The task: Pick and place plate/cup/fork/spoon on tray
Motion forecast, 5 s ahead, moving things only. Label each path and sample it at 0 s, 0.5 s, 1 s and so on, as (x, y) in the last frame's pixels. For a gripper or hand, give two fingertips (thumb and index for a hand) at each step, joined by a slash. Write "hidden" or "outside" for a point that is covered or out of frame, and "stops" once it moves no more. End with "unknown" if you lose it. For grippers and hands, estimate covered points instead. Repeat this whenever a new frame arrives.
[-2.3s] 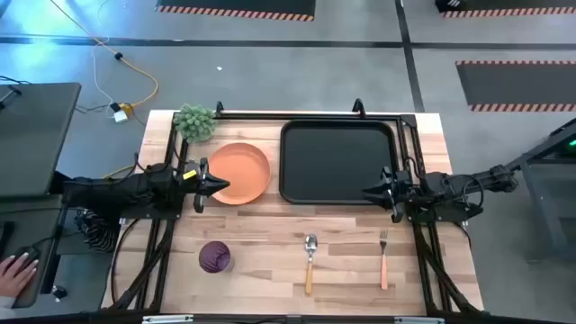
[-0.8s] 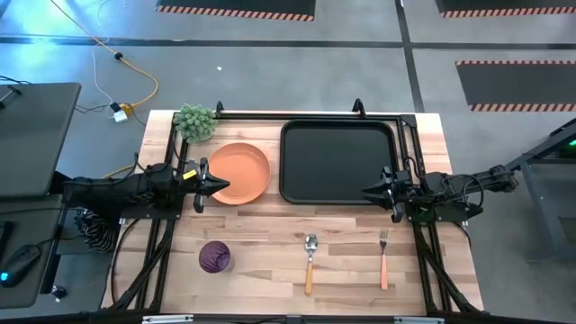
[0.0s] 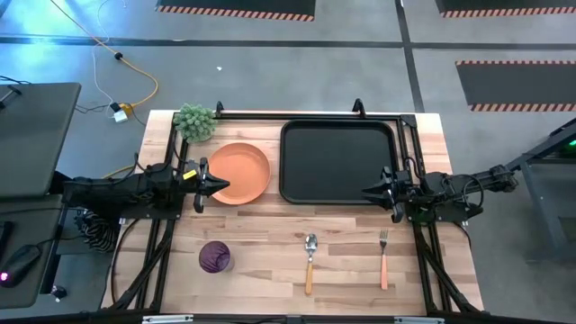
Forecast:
robot's left gripper: (230, 184)/(230, 184) (230, 180)/(230, 180) (230, 177)/(230, 177) (230, 176)/(230, 176) (226, 168)/(226, 168) (225, 161)/(225, 162) (220, 152)/(221, 155) (214, 140)/(215, 143) (232, 153)/(233, 158) (226, 172)/(226, 177) (228, 187)/(228, 192)
robot's right gripper: (363, 196)/(362, 191) (363, 196)/(362, 191) (363, 196)/(362, 191) (364, 195)/(363, 190) (367, 174)/(367, 171) (373, 162)/(373, 159) (375, 158)/(375, 156) (389, 148)/(388, 145) (408, 135)/(407, 132) (402, 136)/(402, 133) (401, 136)/(401, 133)

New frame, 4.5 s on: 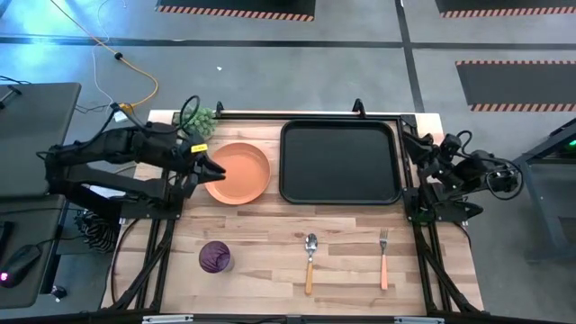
purple cup: (216, 257) (216, 257) (216, 257) (216, 257) (216, 257) (216, 257) (217, 257) (219, 257) (236, 235) (267, 178) (288, 128)
robot's left gripper: (226, 172)/(226, 177) (228, 187)/(228, 192) (223, 216)/(222, 222) (215, 234)/(214, 240) (218, 237)/(217, 243) (216, 239)/(216, 245) (219, 237)/(219, 243) (220, 239)/(220, 242) (231, 228)/(231, 229) (263, 157)/(263, 157) (280, 111)/(280, 111)

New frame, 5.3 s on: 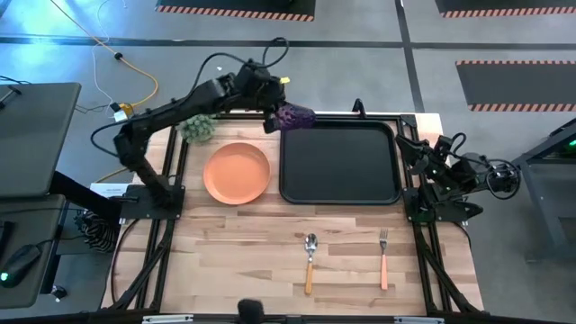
purple cup: (293, 118) (292, 125) (291, 131) (291, 136) (292, 138) (292, 137) (292, 136) (294, 136) (295, 136) (296, 135) (299, 132)
human hand: outside outside (252, 317)/(259, 305) (253, 317)/(260, 306) (254, 319)/(262, 307) (256, 318)/(264, 306) (258, 316)/(267, 304) (259, 315)/(268, 303) (261, 314)/(270, 301) (263, 313)/(272, 300) (265, 311)/(274, 296)
robot's left gripper: (285, 102)/(285, 102) (290, 112)/(290, 112) (289, 117)/(289, 118) (288, 120)/(288, 120) (289, 122)/(289, 122) (291, 122)/(291, 123) (293, 119)/(293, 121) (294, 119)/(295, 120) (295, 118)/(295, 119) (297, 117)/(297, 120) (300, 114)/(300, 118)

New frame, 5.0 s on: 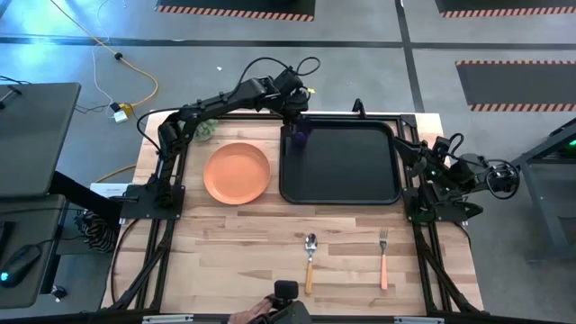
robot's left gripper: (300, 114)/(300, 118) (299, 110)/(300, 116) (298, 108)/(299, 115) (294, 102)/(295, 108) (264, 115)/(266, 120) (264, 118)/(266, 124) (253, 136)/(255, 142) (250, 150)/(252, 156) (257, 157)/(258, 164) stops
robot's right gripper: (393, 140)/(394, 138) (393, 140)/(394, 138) (393, 140)/(394, 138) (393, 140)/(394, 138) (397, 137)/(397, 132) (382, 138)/(383, 135) (352, 197)/(355, 197) (355, 238)/(360, 238) (373, 267)/(380, 267) (380, 272)/(387, 271) (379, 268)/(390, 267)

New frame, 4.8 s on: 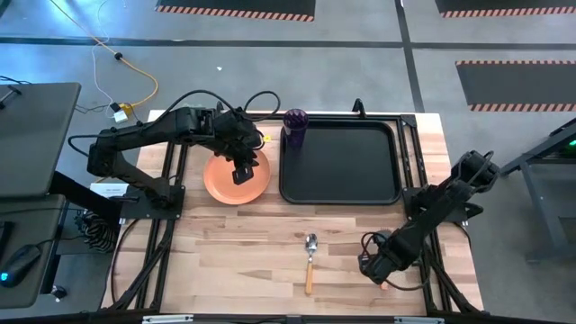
fork with pink handle: (383, 260) (383, 260) (382, 260) (380, 258) (374, 234) (373, 199) (377, 176) (379, 167) (379, 164) (377, 166) (375, 167)
robot's left gripper: (256, 157)/(258, 163) (256, 157)/(258, 163) (256, 157)/(258, 163) (256, 157)/(258, 163) (256, 157)/(258, 163) (256, 157)/(258, 163) (256, 157)/(258, 163) (256, 155)/(258, 162) (255, 143)/(257, 149) (254, 138)/(256, 144) (255, 137)/(258, 143)
robot's right gripper: (380, 269)/(391, 268) (379, 268)/(389, 266) (380, 268)/(384, 267) (380, 267)/(381, 267) (369, 250)/(371, 249) (375, 210)/(376, 210) (378, 179)/(379, 179) (379, 176)/(380, 176) (377, 171)/(378, 170) stops

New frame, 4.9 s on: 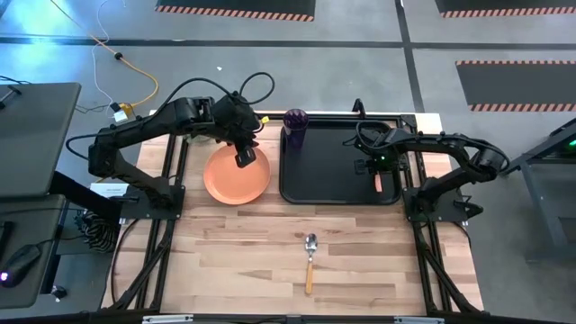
robot's left gripper: (255, 137)/(258, 143) (255, 137)/(258, 143) (255, 137)/(258, 143) (255, 137)/(258, 143) (255, 137)/(258, 143) (254, 137)/(258, 143) (258, 158)/(263, 163) (258, 173)/(264, 178) (261, 179)/(267, 186) (257, 186)/(263, 193) (241, 179)/(246, 186)
robot's right gripper: (374, 174)/(377, 173) (374, 174)/(377, 173) (373, 174)/(379, 173) (371, 177)/(378, 176) (378, 175)/(384, 174) (367, 166)/(373, 166) (359, 157)/(365, 157) (357, 163)/(363, 162) stops

